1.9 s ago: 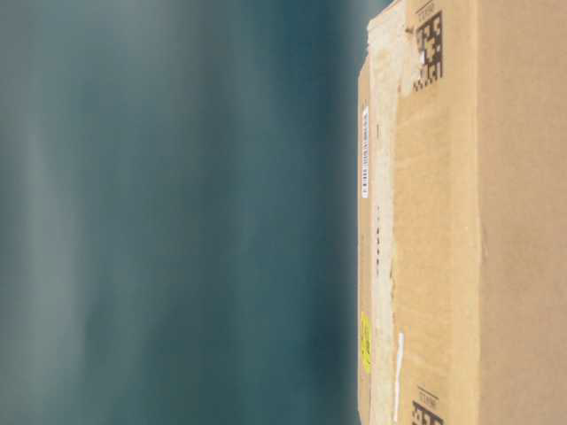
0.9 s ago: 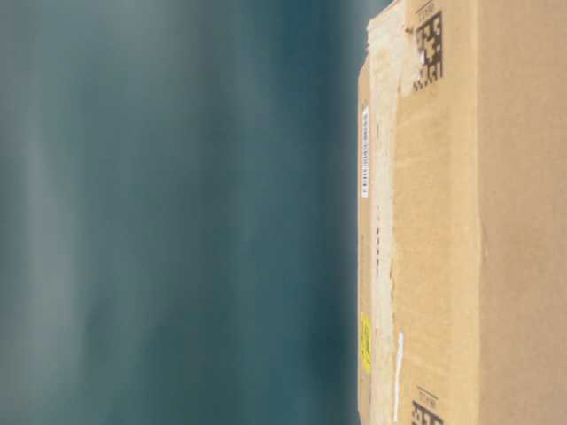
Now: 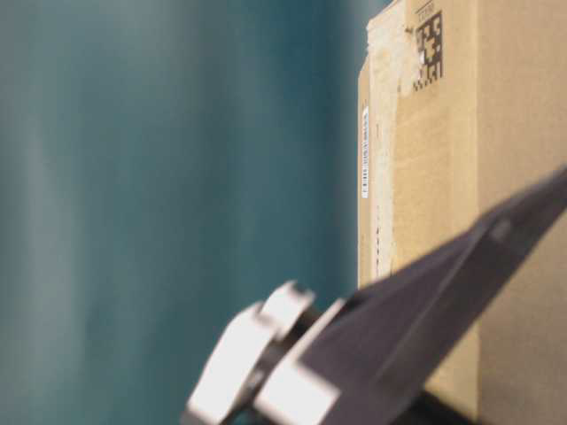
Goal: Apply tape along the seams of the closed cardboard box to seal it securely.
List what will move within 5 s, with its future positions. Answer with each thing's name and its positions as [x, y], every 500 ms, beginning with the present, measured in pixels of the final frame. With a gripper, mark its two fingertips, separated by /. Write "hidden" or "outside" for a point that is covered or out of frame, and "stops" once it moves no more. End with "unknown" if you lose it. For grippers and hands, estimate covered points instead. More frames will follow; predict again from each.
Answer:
strip of brown tape: hidden hidden hidden hidden hidden hidden [306, 188] [315, 202] [332, 220] [375, 246] [380, 250]
left gripper: [565, 170]/[565, 166] outside outside outside outside outside [230, 212]/[240, 220] [243, 221]/[253, 227] [267, 237]/[276, 244] [330, 285]/[339, 291] [358, 309]/[368, 314]

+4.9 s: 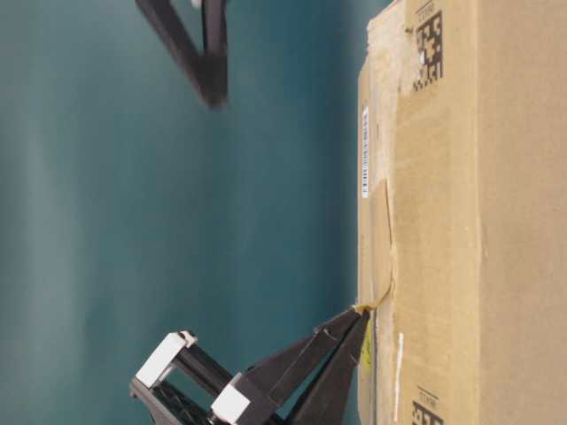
strip of brown tape: [380, 250] [380, 253] [385, 253] [391, 253] [394, 257] [399, 257] [391, 257] [384, 258] [385, 258] [395, 257] [396, 256]
left gripper: [357, 308]/[367, 313] [362, 314]/[373, 318] [366, 316]/[376, 321] [370, 317]/[380, 323] [325, 281]/[386, 332] [337, 293]/[396, 348] [265, 290]/[323, 331] [212, 285]/[260, 310] [257, 272]/[267, 277] [361, 253]/[368, 258] [386, 289]/[393, 294]
right gripper: [214, 105]/[221, 104] [237, 232]/[246, 229] [308, 247]/[317, 244] [379, 263]/[388, 259] [388, 255]/[397, 252] [394, 250]/[403, 246] [331, 227]/[339, 223] [282, 217]/[290, 214] [308, 258]/[316, 255] [365, 263]/[374, 259] [383, 233]/[391, 230]

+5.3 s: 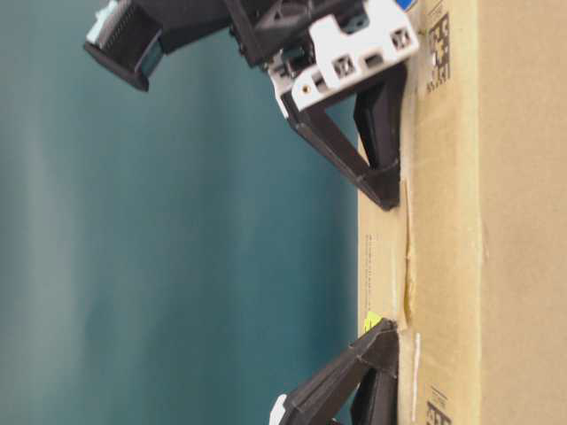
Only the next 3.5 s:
left gripper: [387, 321]/[394, 326] [298, 288]/[307, 291] [378, 269]/[389, 273] [408, 305]/[419, 310] [359, 368]/[367, 375] [288, 401]/[291, 409] outside outside
right gripper: [387, 209]/[394, 205] [301, 228]/[309, 226] [372, 260]/[380, 256] [401, 237]/[410, 233] [341, 182]/[350, 179] [251, 152]/[259, 150] outside outside

